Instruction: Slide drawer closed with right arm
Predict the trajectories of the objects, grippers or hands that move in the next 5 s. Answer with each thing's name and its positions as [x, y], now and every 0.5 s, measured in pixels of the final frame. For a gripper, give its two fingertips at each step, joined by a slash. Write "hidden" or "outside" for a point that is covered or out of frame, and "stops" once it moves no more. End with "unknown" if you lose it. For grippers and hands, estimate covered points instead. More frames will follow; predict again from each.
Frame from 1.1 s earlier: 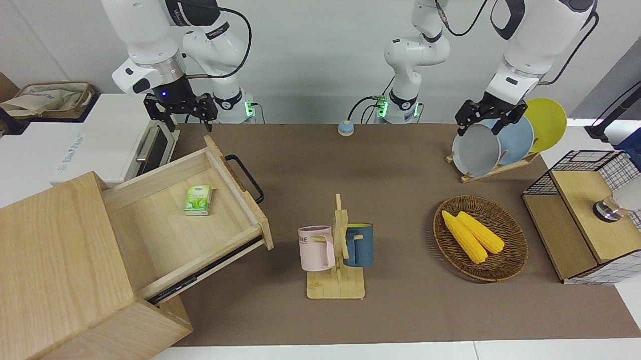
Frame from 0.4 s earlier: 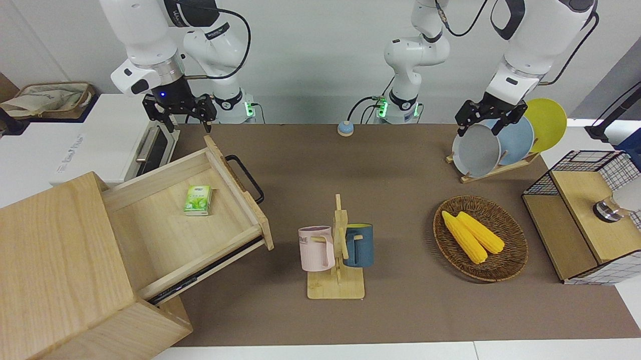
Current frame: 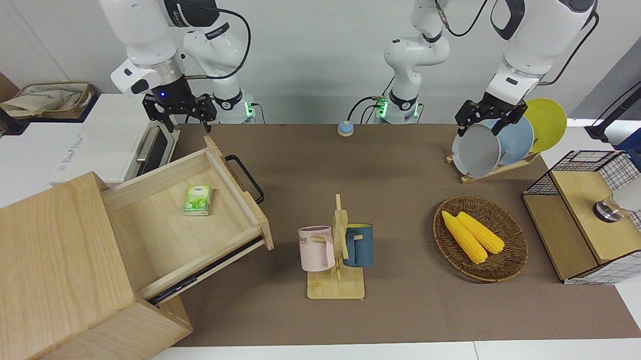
wooden drawer with black handle: [183, 221] [183, 221] [183, 221] [183, 221] [183, 221] [183, 221] [183, 221] [183, 221] [183, 221] [170, 228] [148, 239]
small green packet: [198, 200] [198, 200] [198, 200] [198, 200] [198, 200] [198, 200] [198, 200] [198, 200] [198, 200] [184, 207] [161, 218]
left gripper: [170, 131]/[208, 132] [181, 124]/[196, 129] [193, 121]/[202, 126] [217, 116]/[222, 119] [244, 128]/[247, 129] [254, 144]/[257, 145] [258, 147]/[261, 148] [254, 152]/[257, 153] [245, 156]/[248, 157] [227, 165]/[230, 166] [199, 176]/[202, 177]

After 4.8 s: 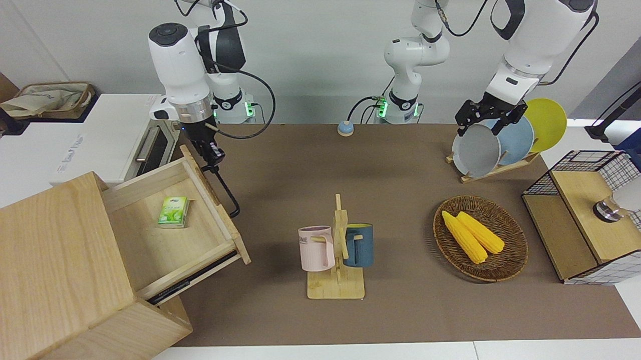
wooden drawer with black handle: [160, 233] [131, 249] [114, 257] [93, 268] [81, 275] stops
small green packet: [173, 212] [143, 227] [126, 235] hidden hidden hidden hidden hidden hidden hidden hidden
left gripper: [214, 170]/[217, 171] [177, 184]/[180, 185] [160, 191]/[163, 192] [139, 199]/[142, 200] [127, 203]/[130, 204] [123, 205]/[126, 205] [131, 201]/[135, 202] [160, 172]/[166, 178] [156, 162]/[175, 166] [151, 155]/[183, 155] [156, 149]/[196, 149]

